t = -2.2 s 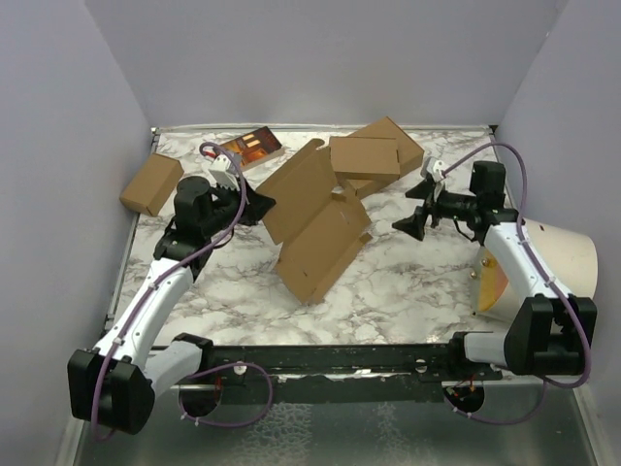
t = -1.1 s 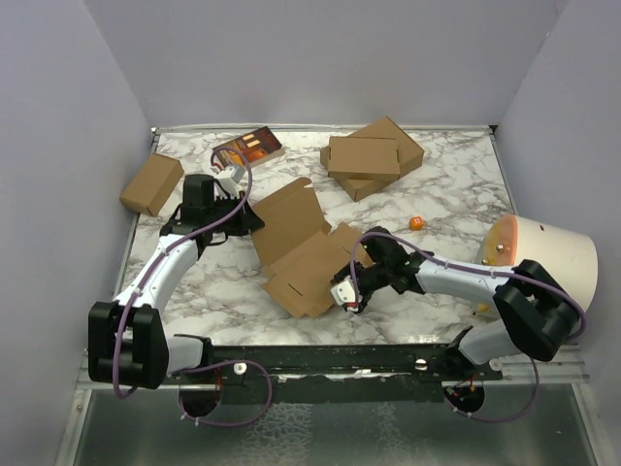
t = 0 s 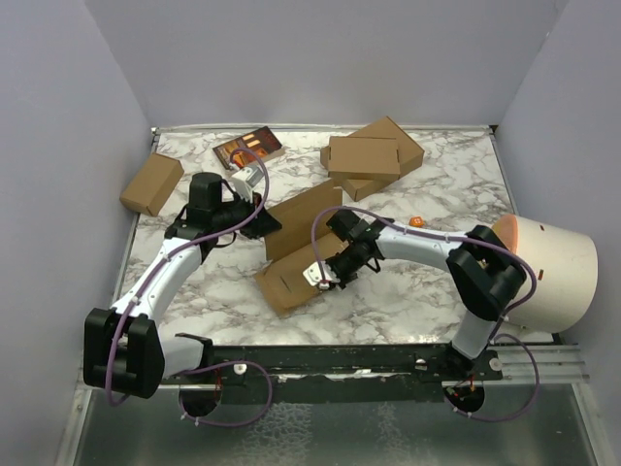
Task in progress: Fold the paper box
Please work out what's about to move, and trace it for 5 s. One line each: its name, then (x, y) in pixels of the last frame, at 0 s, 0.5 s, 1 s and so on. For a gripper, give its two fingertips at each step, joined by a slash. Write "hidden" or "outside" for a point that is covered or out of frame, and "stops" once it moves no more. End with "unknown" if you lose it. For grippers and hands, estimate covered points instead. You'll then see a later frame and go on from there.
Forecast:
unfolded brown cardboard box: (307, 248) (307, 248) (315, 242) (319, 242) (325, 240) (326, 238) (324, 229) (322, 222) (320, 227) (320, 232) (320, 233)
robot's left gripper: (281, 225)/(281, 225) (281, 225)/(281, 225) (279, 222)/(279, 222) (280, 221)/(280, 221) (282, 223)/(282, 223) (281, 221)/(281, 221) (282, 220)/(282, 220) (290, 202)/(290, 202) (290, 206)/(290, 206) stops
robot's right gripper: (325, 289)/(324, 288) (328, 293)/(324, 288) (355, 264)/(347, 238) (368, 246)/(367, 218) (383, 224)/(391, 205) (381, 226)/(383, 220) (381, 217)/(381, 217) (370, 207)/(371, 207) (368, 216)/(369, 214) stops

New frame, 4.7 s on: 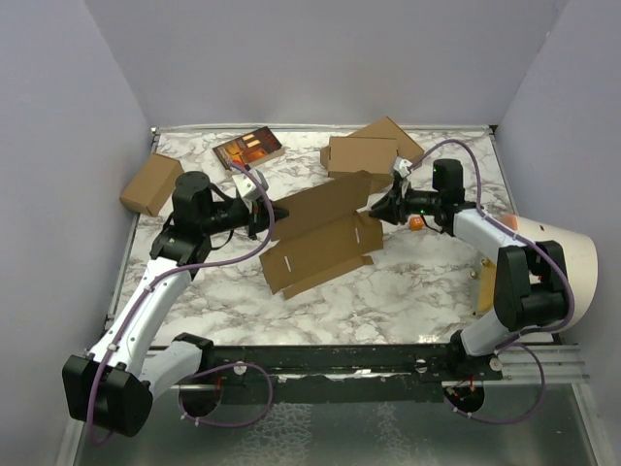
unfolded brown cardboard box: (320, 234) (320, 233) (319, 225) (318, 217) (316, 221) stops
robot's right gripper: (370, 213)/(372, 208) (371, 216)/(372, 213) (372, 208)/(372, 207) (369, 206)/(369, 205) (366, 213)/(367, 211) (361, 218)/(363, 215) (360, 226)/(362, 221) (364, 231)/(366, 217) (375, 219)/(378, 200) (377, 186)/(378, 185) (363, 220)/(365, 209)

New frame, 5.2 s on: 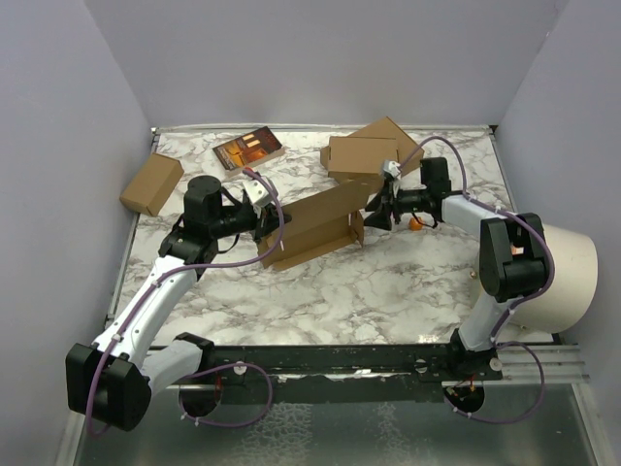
robot's right gripper: (362, 222)/(364, 210) (355, 227)/(357, 216) (349, 221)/(352, 211) (350, 229)/(352, 211) (376, 209)/(376, 195) (372, 201)/(372, 200) (358, 216)/(359, 208) (352, 220)/(354, 211) (349, 221)/(350, 213) (349, 221)/(350, 213) (344, 218)/(346, 210)

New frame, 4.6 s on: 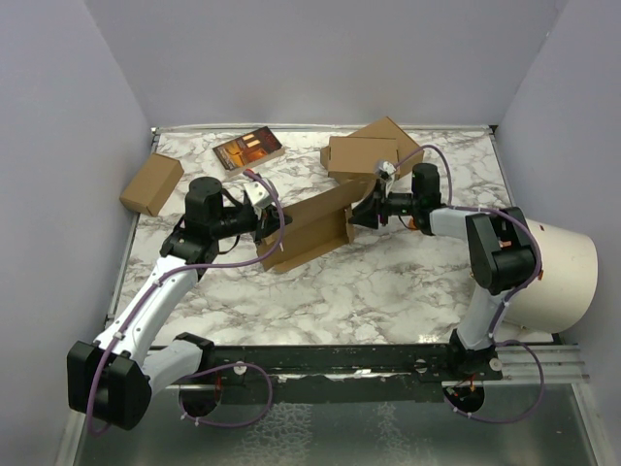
unfolded brown cardboard box: (310, 225) (307, 229) (307, 234) (307, 239) (310, 246) (312, 247) (317, 245) (319, 241) (318, 232) stops
robot's left gripper: (292, 219)/(292, 219) (293, 219)/(293, 219) (291, 220)/(291, 220) (285, 219)/(285, 219) (283, 222)/(283, 222) (282, 222)/(282, 222) (282, 222)/(282, 222) (286, 219)/(286, 219) (285, 208)/(285, 208) (284, 209)/(284, 209) (285, 215)/(285, 215)
robot's right gripper: (348, 220)/(350, 213) (343, 218)/(345, 211) (340, 219)/(342, 213) (338, 219)/(340, 214) (338, 221)/(340, 216) (359, 213)/(362, 205) (364, 228)/(369, 213) (365, 217)/(367, 213) (367, 209)/(367, 209) (361, 212)/(361, 211) (360, 215)/(361, 214)

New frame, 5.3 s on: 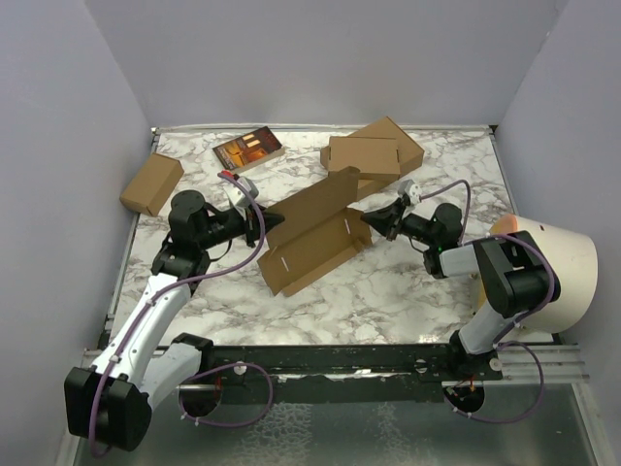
unfolded brown cardboard box: (313, 232) (311, 233) (307, 239) (307, 244) (309, 248) (313, 234) (312, 232) (311, 230) (309, 224) (305, 216) (305, 218)
robot's left gripper: (284, 216)/(284, 216) (284, 214)/(284, 214) (287, 219)/(287, 219) (290, 228)/(290, 228) (288, 230)/(288, 230) (286, 216)/(287, 218) (279, 204)/(290, 215) (277, 193)/(290, 204) (286, 202)/(286, 202) (289, 196)/(289, 196) (298, 206)/(298, 206)
robot's right gripper: (361, 216)/(361, 215) (356, 219)/(356, 218) (353, 223)/(354, 222) (355, 229)/(355, 228) (355, 228)/(356, 227) (357, 215)/(357, 214) (357, 209)/(358, 208) (359, 209)/(359, 208) (358, 209)/(359, 208) (353, 205)/(354, 203) (352, 205)/(354, 203)

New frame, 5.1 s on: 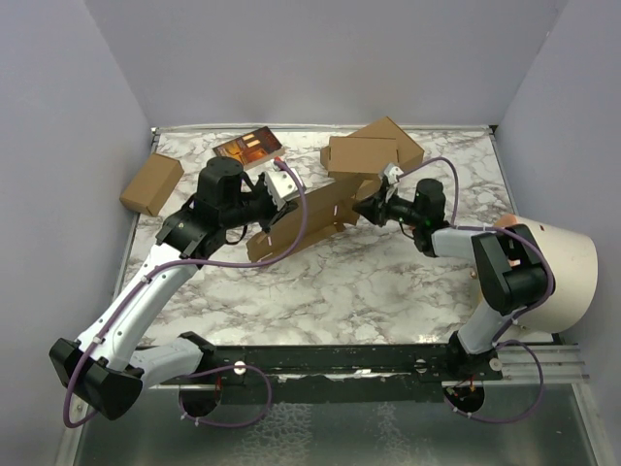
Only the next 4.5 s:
robot's left gripper: (298, 205)/(298, 205) (298, 208)/(298, 208) (298, 209)/(298, 209) (299, 212)/(299, 212) stops
robot's right gripper: (353, 207)/(354, 204) (353, 210)/(357, 203) (371, 211)/(375, 199) (367, 186)/(368, 183) (347, 210)/(348, 201) (345, 216)/(345, 204) (338, 224)/(339, 213) (337, 223)/(338, 213) (339, 229)/(337, 215) (353, 223)/(349, 204)

